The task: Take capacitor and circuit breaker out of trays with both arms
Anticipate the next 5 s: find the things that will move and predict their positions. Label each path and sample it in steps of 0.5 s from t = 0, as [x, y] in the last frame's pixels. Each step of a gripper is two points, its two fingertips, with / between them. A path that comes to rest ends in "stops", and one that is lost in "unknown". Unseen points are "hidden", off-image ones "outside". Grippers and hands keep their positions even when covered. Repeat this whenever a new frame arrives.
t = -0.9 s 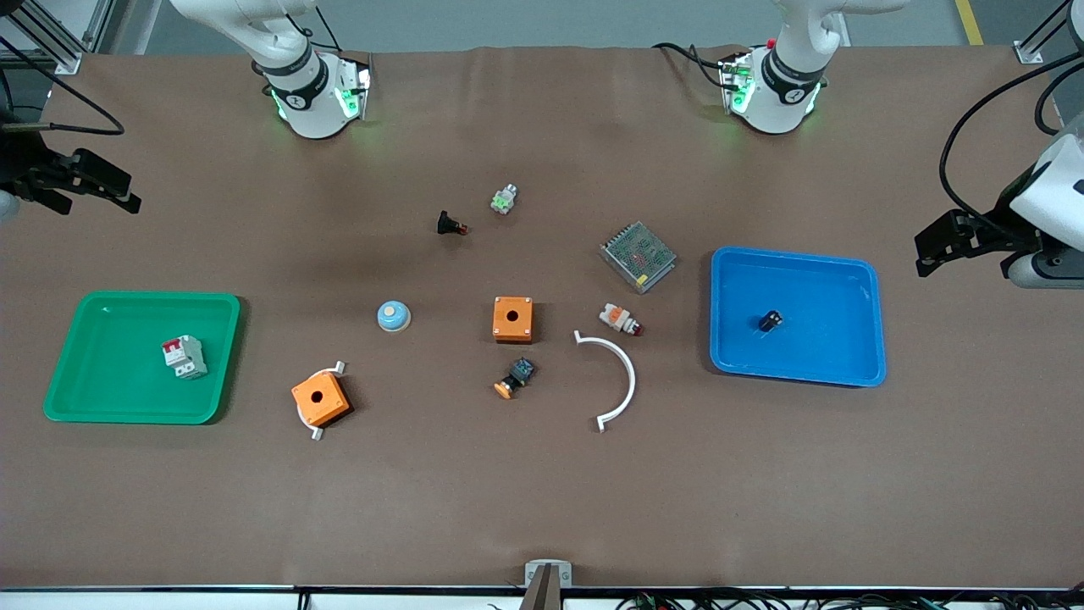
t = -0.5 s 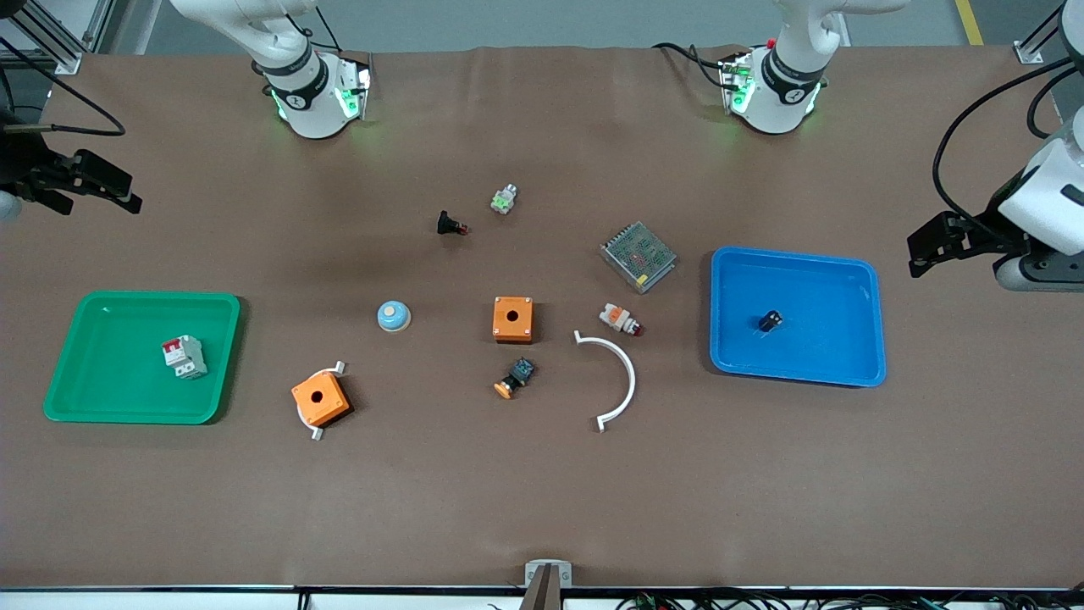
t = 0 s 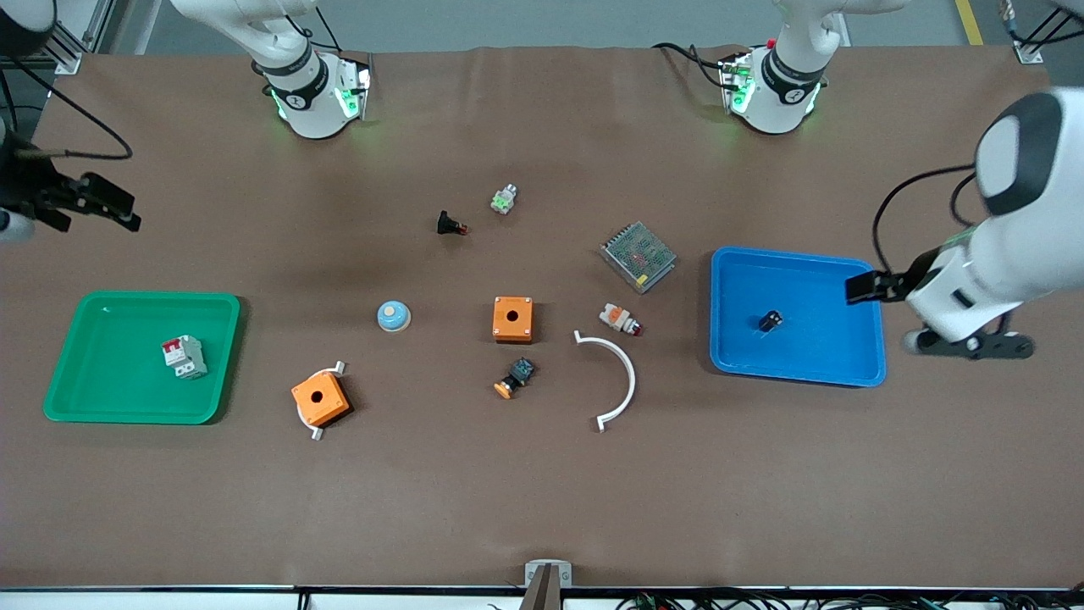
white and red circuit breaker: [185, 356] [185, 356] [185, 356] [185, 356] [185, 356] [186, 356] [204, 355] [291, 336] [398, 322] [422, 330] [429, 331]
small black capacitor: [769, 320] [769, 320] [769, 320] hidden hidden hidden [723, 357] [630, 376] [579, 380] hidden hidden
robot's left gripper: [853, 298]/[915, 300] [776, 332]/[827, 337] [752, 329]/[797, 334] [743, 321]/[786, 326] [752, 322]/[777, 325] [762, 337]/[778, 339] [716, 368]/[733, 367] [629, 386]/[645, 382] [579, 390]/[595, 385] [567, 387]/[583, 381] [561, 399]/[593, 389]
robot's right gripper: [71, 225]/[136, 225] [97, 297]/[153, 292] [138, 334]/[184, 323] [154, 352]/[195, 338] [163, 361]/[197, 348] [175, 361]/[194, 354] [185, 359]/[206, 354] [281, 332]/[303, 333] [388, 315]/[408, 320] [409, 325]/[428, 329] [423, 326]/[441, 330]

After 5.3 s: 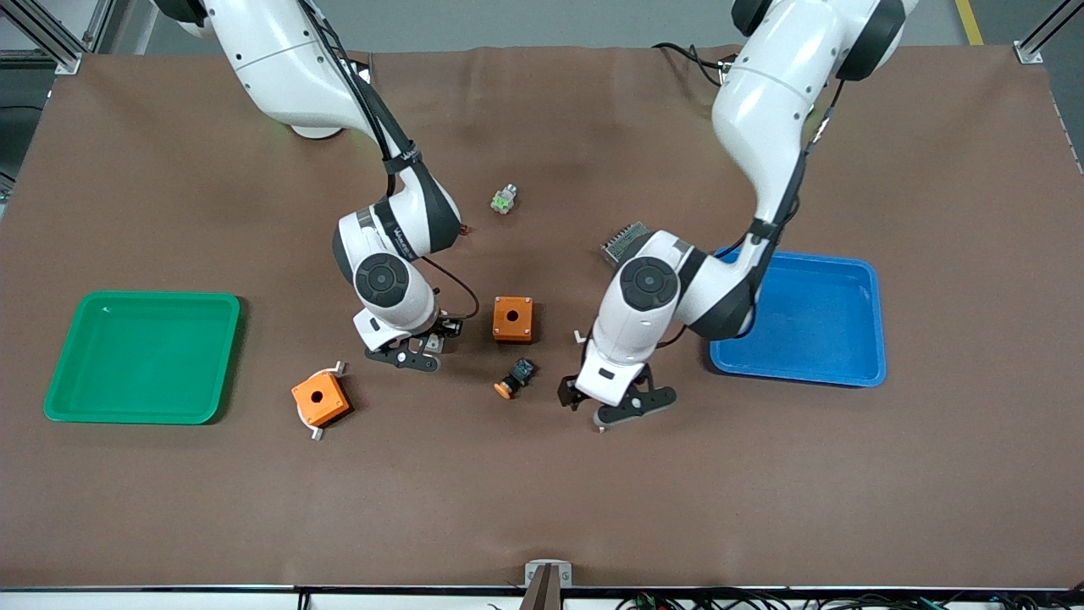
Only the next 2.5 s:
robot's left gripper: [571, 406]/[611, 394] [659, 394]/[712, 383] [772, 370]/[832, 360] [867, 309]/[934, 306] [868, 270]/[936, 269] [883, 259]/[954, 265]
robot's right gripper: [425, 328]/[443, 332] [403, 320]/[448, 330] [305, 298]/[361, 310] [163, 271]/[225, 280] [56, 258]/[121, 260] [69, 233]/[132, 234]

